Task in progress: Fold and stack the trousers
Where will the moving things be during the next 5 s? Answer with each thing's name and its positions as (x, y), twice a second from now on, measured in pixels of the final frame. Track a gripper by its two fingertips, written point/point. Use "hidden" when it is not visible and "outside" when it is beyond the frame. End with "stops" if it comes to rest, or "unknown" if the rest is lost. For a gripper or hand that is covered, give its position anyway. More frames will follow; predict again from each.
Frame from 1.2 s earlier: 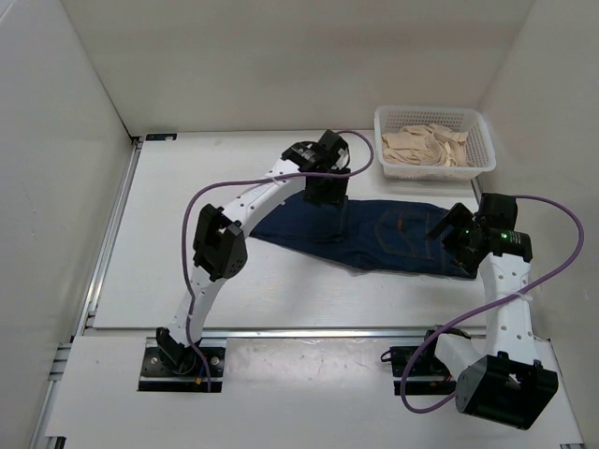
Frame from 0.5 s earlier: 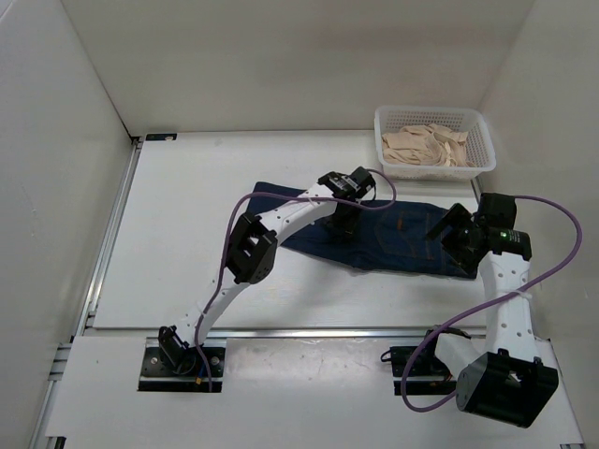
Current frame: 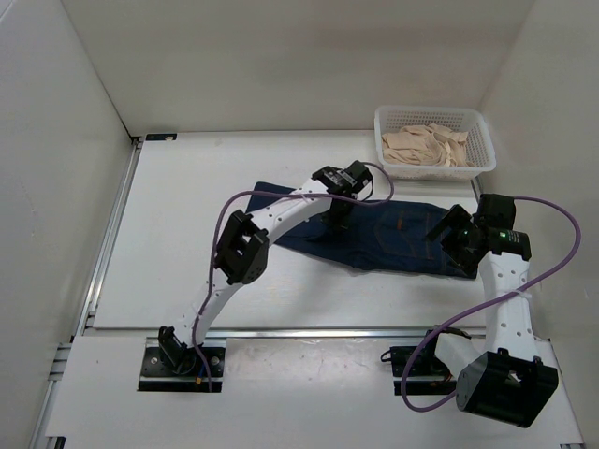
dark blue jeans: (360, 232) (360, 232) (357, 232) (357, 232) (352, 231) (332, 225) (321, 218) (316, 216) (318, 217) stops
robot's left gripper: (332, 229)/(333, 229) (328, 226)/(332, 227) (270, 196)/(296, 197) (233, 219)/(256, 215) (248, 220)/(248, 220) (222, 173)/(222, 173) (247, 146)/(247, 146) (319, 173)/(319, 173) (329, 177)/(329, 177) (339, 183)/(339, 183) (359, 203)/(359, 203)
robot's right gripper: (425, 239)/(449, 261) (425, 239)/(448, 261) (424, 239)/(448, 261) (420, 239)/(442, 261) (420, 238)/(442, 261) (419, 239)/(442, 261) (419, 239)/(442, 261) (418, 241)/(442, 263) (394, 243)/(413, 262) (377, 244)/(379, 245) (372, 244)/(372, 244)

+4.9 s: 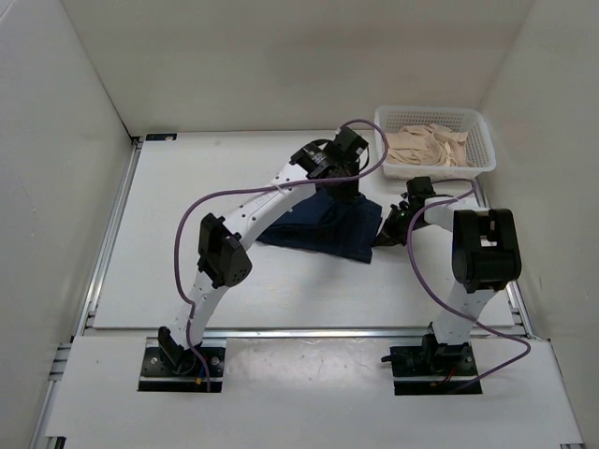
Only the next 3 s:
robot's left gripper: (354, 201)/(355, 201) (365, 222)/(381, 223) (316, 178)/(324, 177) (278, 174)/(285, 172) (274, 178)/(281, 176) (283, 201)/(287, 200) (282, 228)/(282, 228)
robot's right gripper: (372, 244)/(372, 244) (371, 244)/(372, 244) (386, 240)/(393, 244) (367, 229)/(373, 234) (372, 212)/(372, 212) (377, 213)/(391, 219) (365, 237)/(365, 237)

